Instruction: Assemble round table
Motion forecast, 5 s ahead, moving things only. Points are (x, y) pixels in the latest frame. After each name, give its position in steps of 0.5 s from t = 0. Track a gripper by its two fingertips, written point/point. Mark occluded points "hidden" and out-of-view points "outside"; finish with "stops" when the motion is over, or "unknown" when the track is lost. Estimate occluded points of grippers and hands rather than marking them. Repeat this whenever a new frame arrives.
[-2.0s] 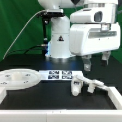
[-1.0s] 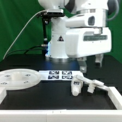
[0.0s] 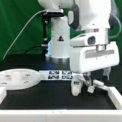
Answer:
white cross-shaped table base: (93, 84) (93, 84) (91, 85) (85, 83) (81, 82) (79, 82) (79, 82) (79, 82) (75, 81) (74, 79) (81, 74)
white cylindrical table leg: (77, 85) (77, 85) (75, 84) (63, 84) (48, 84) (37, 85) (40, 86) stops
gripper: (92, 84)/(104, 81) (89, 89)/(102, 84) (87, 90)/(97, 87) (91, 89)/(93, 88) (93, 86)/(93, 86) (75, 76)/(86, 73) (64, 73)/(83, 68) (66, 82)/(85, 78) (68, 85)/(84, 81) (73, 84)/(81, 82) (84, 78)/(91, 76)

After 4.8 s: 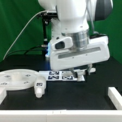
white cross-shaped table base: (79, 73) (84, 74) (88, 74) (91, 73) (93, 73) stops
gripper: (79, 76)/(87, 75) (83, 79)/(91, 78) (87, 79)/(95, 79) (90, 82)/(97, 81) (90, 82)/(97, 81) (85, 83)/(102, 81) (83, 78)/(100, 76) (76, 67)/(94, 65) (64, 69)/(83, 67) (54, 72)/(73, 69) (34, 81)/(53, 77)

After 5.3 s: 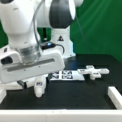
white cylindrical table leg: (40, 86) (39, 86) (41, 83) (53, 74) (57, 73) (58, 74) (59, 75) stops
gripper: (27, 88)/(46, 84) (29, 91)/(46, 86) (39, 86)/(48, 84) (52, 76)/(60, 74) (52, 76)/(60, 74) (54, 77)/(62, 76) (55, 78)/(63, 78) (49, 75)/(65, 72) (37, 65)/(54, 60) (36, 65)/(52, 60) (12, 72)/(28, 67)

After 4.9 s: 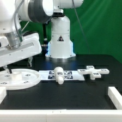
white round tabletop: (16, 79) (16, 79) (16, 79) (18, 77) (25, 71) (30, 71) (44, 74) (54, 80) (65, 86) (74, 91) (81, 95)
gripper: (12, 72)/(27, 67) (10, 75)/(25, 70) (6, 79)/(21, 74) (9, 78)/(18, 75) (19, 67)/(30, 64) (24, 67)/(35, 65) (45, 71)/(57, 70) (49, 75)/(61, 73) (59, 82)/(71, 81) (62, 83)/(74, 83) (74, 91)/(87, 91)

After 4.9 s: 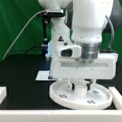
white cylindrical table leg: (59, 75) (59, 75) (59, 75) (59, 75) (59, 75) (59, 75) (59, 75) (59, 75) (59, 75) (58, 74) (54, 72)
white round tabletop: (81, 95) (81, 96) (81, 97) stops
gripper: (74, 89)/(86, 89) (74, 93)/(86, 94) (71, 93)/(89, 94) (65, 81)/(85, 82) (65, 80)/(85, 81) (58, 72)/(76, 72) (55, 73)/(72, 73) (52, 74)/(68, 74) (50, 78)/(66, 78) (54, 78)/(62, 78) (51, 75)/(57, 73)

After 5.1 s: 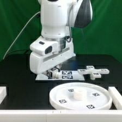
white cylindrical table leg: (52, 71) (52, 73) (48, 74) (45, 75) (44, 76) (44, 78) stops
gripper: (51, 76)/(56, 73) (56, 78)/(58, 74) (52, 77)/(51, 73) (51, 76)/(46, 73) (50, 76)/(43, 74) (50, 78)/(42, 76) (52, 77)/(38, 72) (49, 66)/(38, 59) (46, 68)/(43, 60) (43, 68)/(46, 60) (40, 68)/(54, 65)

